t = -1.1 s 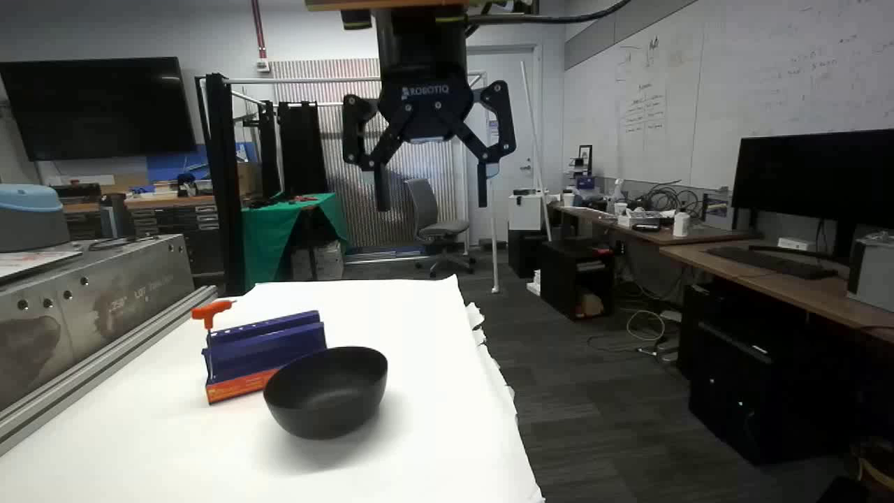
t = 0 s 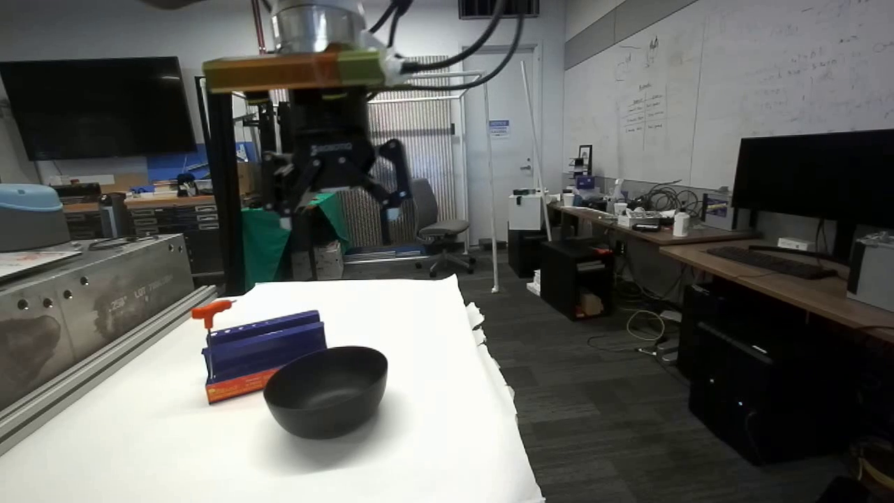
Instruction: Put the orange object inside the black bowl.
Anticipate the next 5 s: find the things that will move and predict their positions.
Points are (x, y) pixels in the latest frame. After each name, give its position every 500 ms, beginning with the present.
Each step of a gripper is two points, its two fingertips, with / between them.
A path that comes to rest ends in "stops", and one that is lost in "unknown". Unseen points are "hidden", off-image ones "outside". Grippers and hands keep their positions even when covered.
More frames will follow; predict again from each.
orange T-handle hex key: (211, 335) (211, 335) (211, 335) (211, 335) (211, 335) (211, 335) (212, 333) (216, 328) (248, 300) (280, 273) (324, 314)
gripper: (388, 247)/(308, 254) (266, 300)/(187, 313) (225, 327)/(154, 340) (223, 322)/(159, 336) (221, 307)/(161, 322) (233, 307)/(187, 321) (223, 315)/(209, 320) (216, 301)/(202, 305) (201, 238)/(186, 244) (273, 241)/(259, 248) (324, 284)/(311, 291)

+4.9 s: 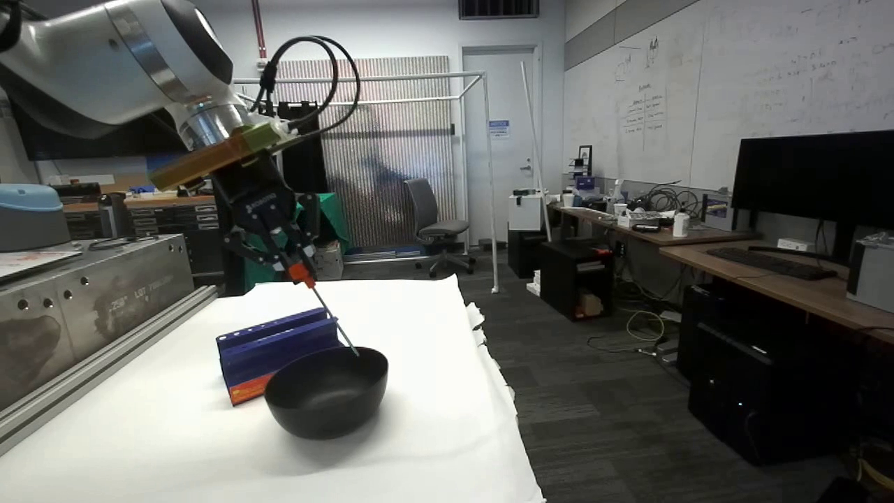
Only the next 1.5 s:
orange T-handle hex key: (321, 303) (330, 343) (328, 359) (322, 364)
gripper: (314, 274)/(301, 281) (330, 315)/(317, 322) (339, 342)/(300, 364) (346, 349)/(289, 377)

